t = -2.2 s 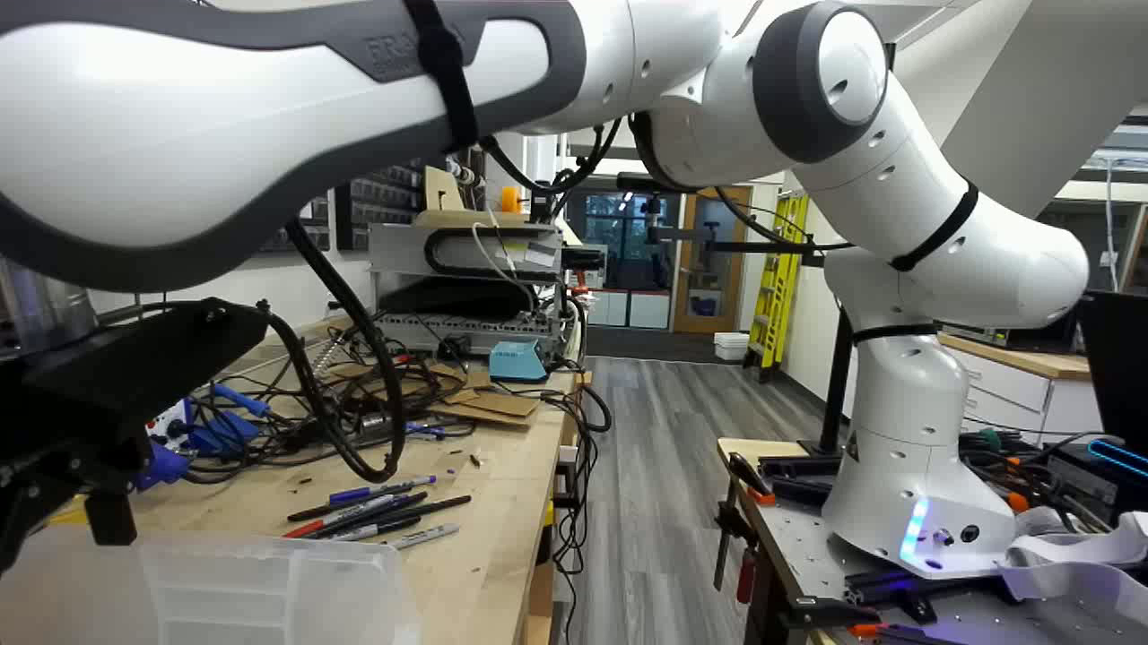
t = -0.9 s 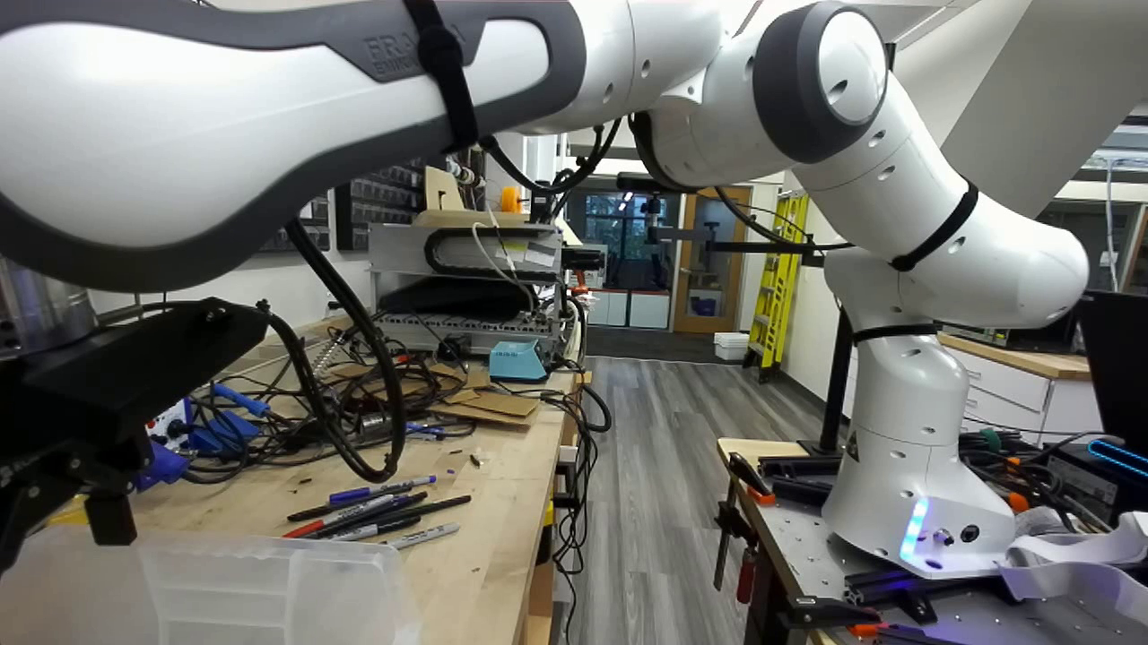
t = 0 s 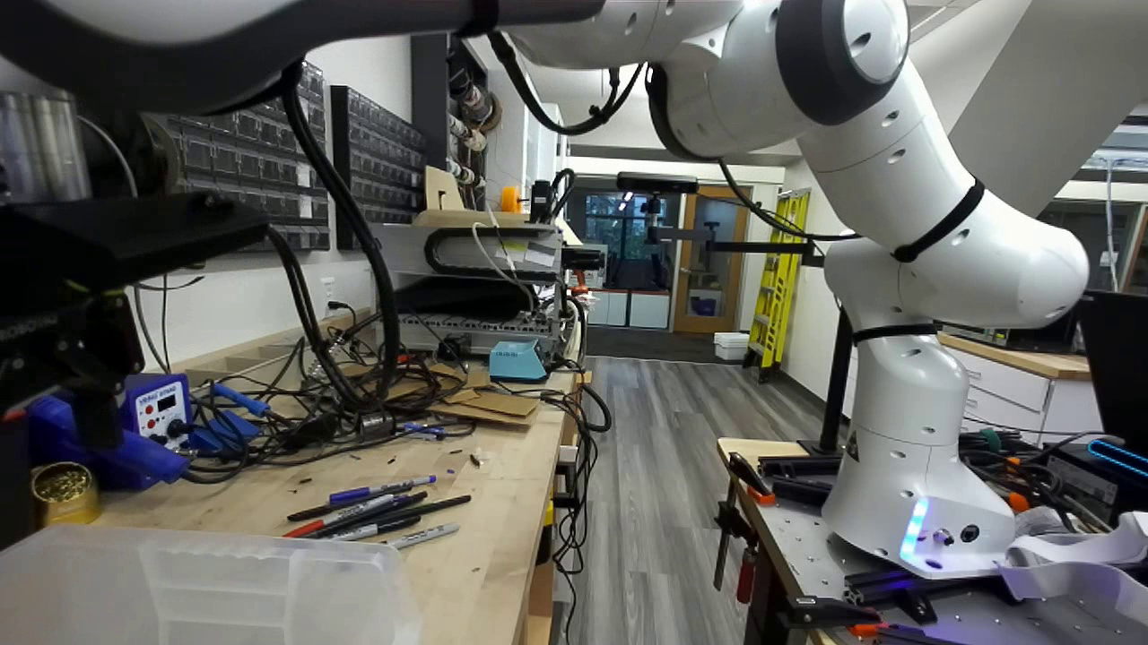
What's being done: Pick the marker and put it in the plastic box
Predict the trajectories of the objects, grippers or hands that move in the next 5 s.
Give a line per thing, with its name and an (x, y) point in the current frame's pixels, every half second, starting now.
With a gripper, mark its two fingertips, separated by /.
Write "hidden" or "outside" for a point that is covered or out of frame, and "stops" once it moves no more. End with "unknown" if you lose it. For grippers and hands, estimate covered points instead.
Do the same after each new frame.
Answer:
gripper: (93, 450)/outside (168, 372)/(81, 433) (213, 359)/(142, 414) (224, 360)/(155, 414) (210, 376)/(139, 437) (218, 367)/(153, 425) (277, 364)/(230, 413) (338, 385)/(312, 428) (412, 409)/(408, 451) stops

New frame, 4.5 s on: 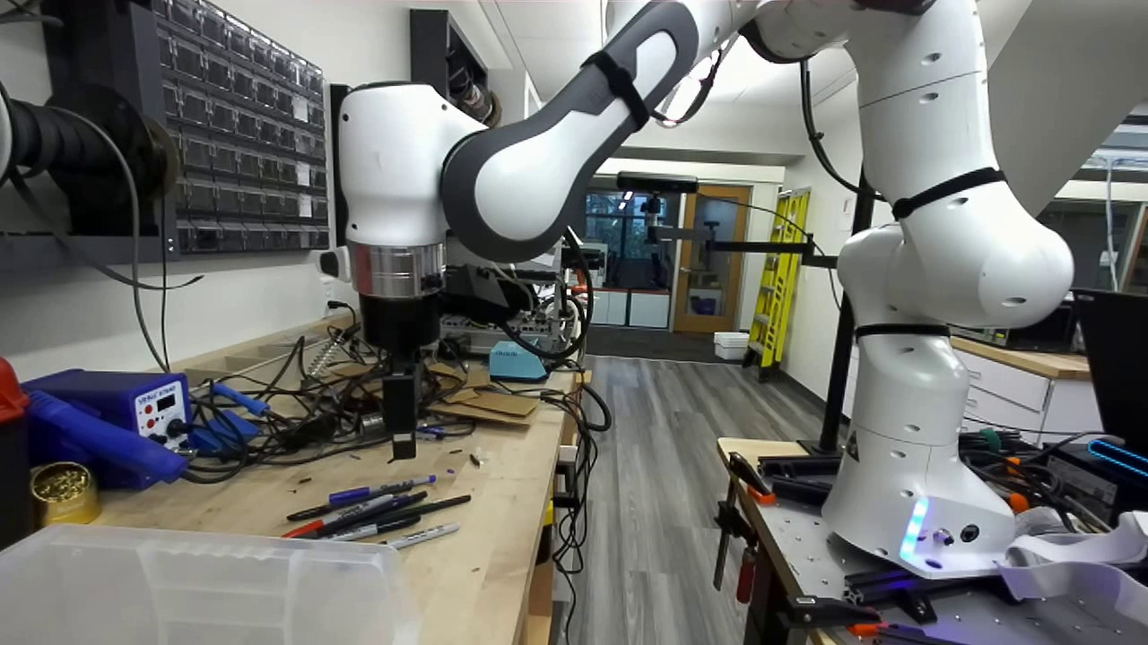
gray marker with black cap: (409, 541) (409, 541) (409, 541) (409, 541) (409, 541) (409, 541) (409, 541) (408, 541) (404, 540) (388, 510) (362, 445)
gripper: (408, 412)/(404, 454) (408, 415)/(409, 457) (406, 426)/(418, 469) (408, 442)/(423, 482) (414, 472)/(432, 512) (416, 494)/(437, 534) (425, 512)/(445, 553) (430, 524)/(443, 553) (430, 530)/(433, 539) (419, 510)/(422, 515) (402, 438)/(402, 443)

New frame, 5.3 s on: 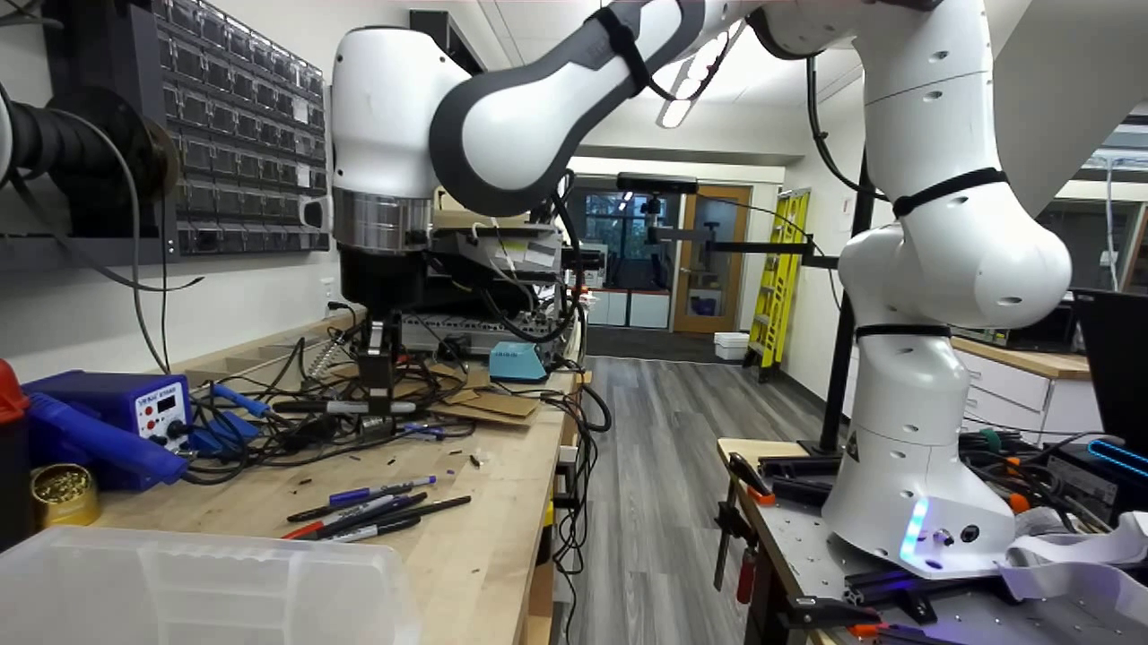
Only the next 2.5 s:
gray marker with black cap: (344, 407) (264, 395) (171, 449) hidden hidden hidden
gripper: (380, 405)/(379, 411) (308, 390)/(303, 395) (220, 447)/(212, 454) (156, 521)/(145, 531) (184, 592)/(168, 612) (198, 559)/(141, 628)

